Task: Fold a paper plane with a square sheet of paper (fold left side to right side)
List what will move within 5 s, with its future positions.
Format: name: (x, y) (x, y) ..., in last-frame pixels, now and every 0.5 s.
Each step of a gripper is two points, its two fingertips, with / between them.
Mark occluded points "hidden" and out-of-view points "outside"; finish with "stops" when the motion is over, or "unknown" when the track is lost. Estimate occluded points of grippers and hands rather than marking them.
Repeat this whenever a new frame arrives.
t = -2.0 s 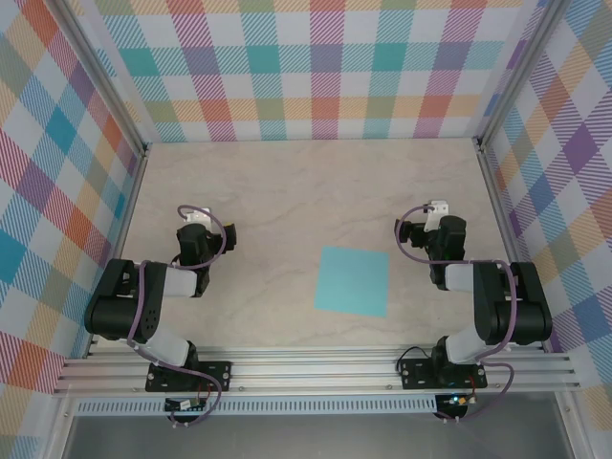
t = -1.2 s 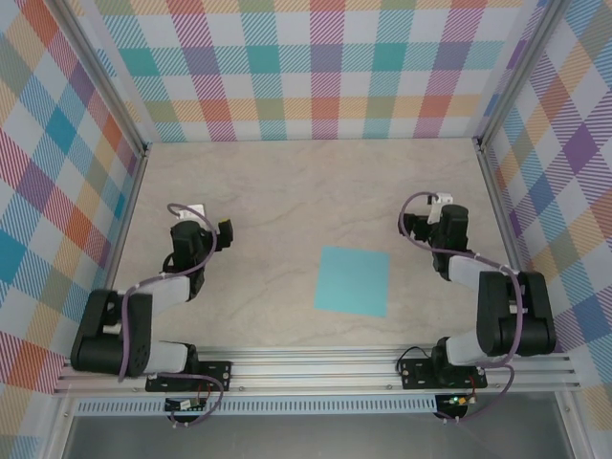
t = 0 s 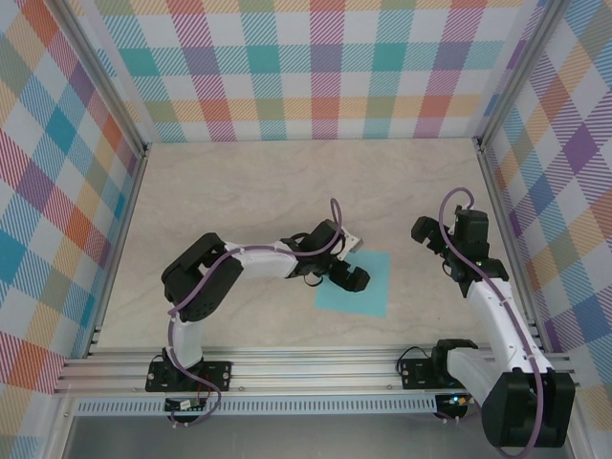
light blue paper sheet: (352, 281) (339, 270) (318, 251) (318, 250) (318, 250) (314, 249) (316, 246) (318, 233) (314, 206) (310, 214) (312, 234)
robot's left gripper: (343, 267)/(365, 282) (331, 252)/(358, 262) (304, 236)/(333, 238) (294, 239)/(323, 241) (289, 257)/(319, 257) (289, 257)/(319, 256) (287, 258)/(317, 257) (249, 233)/(275, 224) (264, 210)/(279, 207) (283, 207)/(286, 207) (288, 224)/(288, 224)
robot's right gripper: (421, 225)/(451, 241) (422, 226)/(451, 242) (413, 231)/(442, 247) (368, 220)/(393, 228) (330, 226)/(356, 229) (316, 240)/(338, 241) (319, 246)/(327, 246) (325, 228)/(328, 229) (325, 200)/(325, 199) (320, 204)/(320, 204) (334, 198)/(348, 198)

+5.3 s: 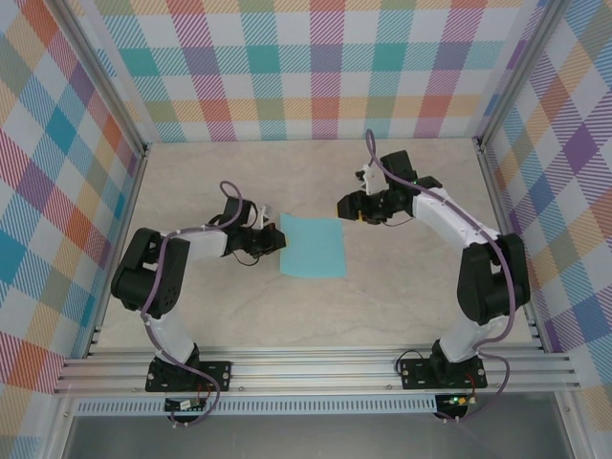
light blue paper sheet: (313, 247) (311, 245) (317, 243) (324, 241) (325, 241) stops
robot's left gripper: (288, 244)/(288, 244) (286, 243)/(287, 243) (300, 240)/(310, 235) (318, 239)/(327, 234) (319, 238)/(326, 234) (319, 238)/(326, 234) (318, 239)/(326, 234) (303, 240)/(316, 235) (309, 245)/(321, 241) stops
robot's right gripper: (336, 215)/(348, 217) (327, 237)/(333, 239) (328, 239)/(334, 242) (328, 238)/(335, 241) (337, 223)/(345, 227) (327, 225)/(334, 229) (330, 231)/(331, 232) (338, 235)/(338, 235) (339, 238)/(340, 238) (340, 237)/(347, 240) (351, 231)/(360, 234)

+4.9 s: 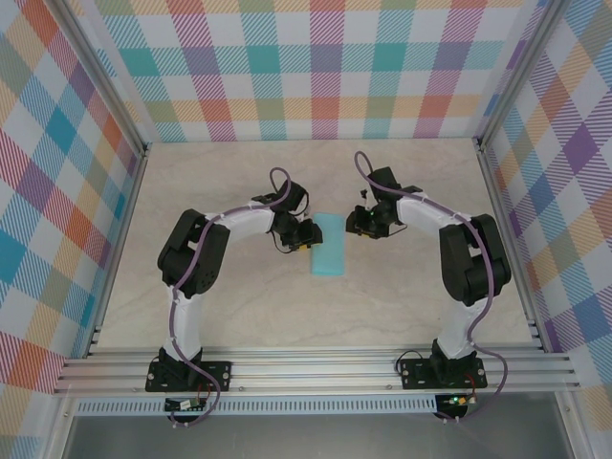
robot's left gripper: (311, 247)/(320, 244) (311, 247)/(320, 244) (311, 247)/(321, 245) (311, 247)/(321, 245) (311, 247)/(320, 245) (310, 246)/(322, 244) (318, 232)/(327, 230) (318, 246)/(326, 244) (313, 248)/(320, 246) (305, 249)/(313, 246) (322, 255)/(329, 253)
robot's right gripper: (349, 230)/(358, 233) (348, 232)/(355, 234) (346, 232)/(352, 235) (343, 237)/(347, 239) (337, 247)/(340, 248) stops

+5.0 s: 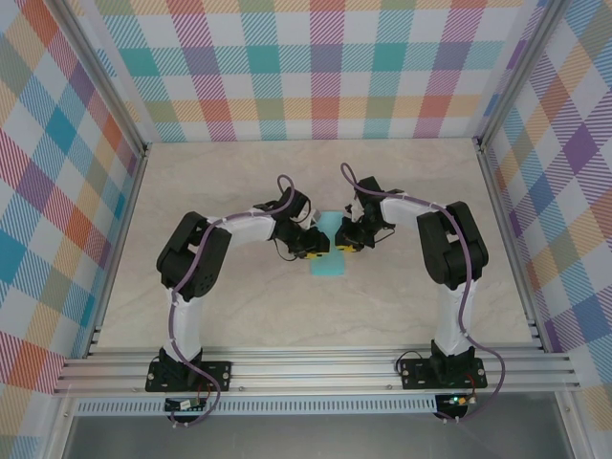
robot's left gripper: (322, 255)/(329, 253) (317, 265)/(324, 263) (311, 269)/(318, 268) (317, 266)/(324, 264) (317, 273)/(324, 272) (314, 286)/(321, 286) (317, 259)/(324, 258) (319, 260)/(325, 259) (319, 260)/(325, 259) (319, 259)/(326, 258) (315, 248)/(322, 246)
robot's right gripper: (336, 248)/(340, 249) (336, 249)/(339, 250) (336, 248)/(339, 250) (336, 248)/(339, 250) (336, 248)/(339, 250) (335, 249)/(338, 250) (335, 249)/(338, 250) (334, 248)/(338, 249) (338, 254)/(341, 255) (335, 271)/(338, 272) (335, 272)/(338, 273)

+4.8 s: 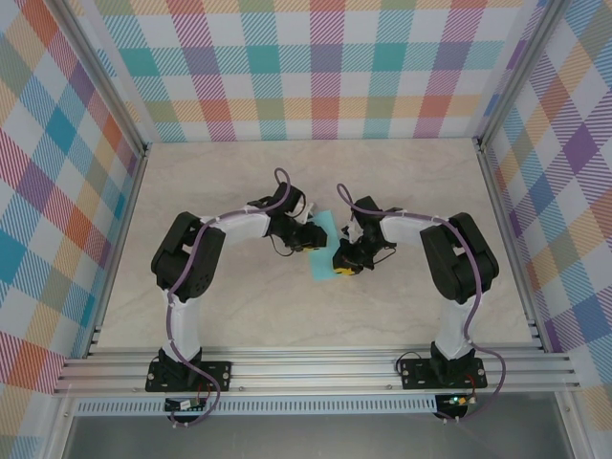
robot's left gripper: (318, 247)/(325, 246) (314, 247)/(321, 245) (317, 235)/(325, 232) (320, 225)/(328, 220) (321, 220)/(330, 215) (316, 208)/(325, 202) (289, 205)/(298, 200) (317, 244)/(325, 241) (316, 247)/(323, 244) (316, 248)/(323, 244) (311, 244)/(322, 240)
robot's right gripper: (335, 271)/(338, 273) (335, 272)/(338, 273) (333, 270)/(336, 271) (333, 270)/(336, 271) (333, 270)/(336, 271) (332, 270)/(336, 271) (341, 242)/(352, 245) (344, 239)/(356, 243) (339, 215)/(351, 219) (333, 214)/(344, 218) (334, 216)/(339, 218)

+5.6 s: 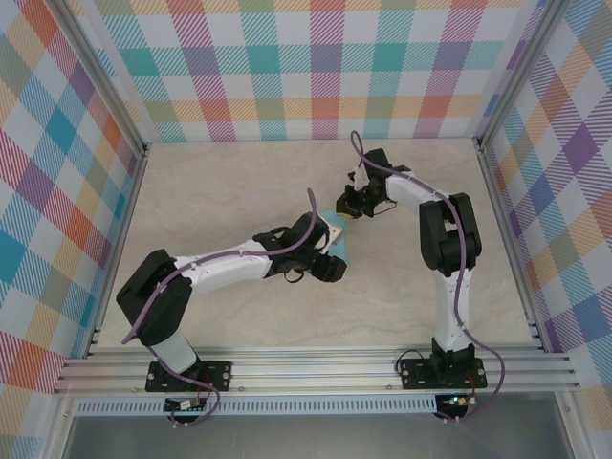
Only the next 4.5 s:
robot's left gripper: (325, 260)/(341, 269) (335, 263)/(350, 277) (333, 261)/(349, 277) (332, 261)/(346, 276) (337, 266)/(343, 272) (340, 269)/(340, 269) (335, 258)/(350, 273) (331, 259)/(347, 276) (332, 262)/(340, 270) (334, 264)/(338, 269)

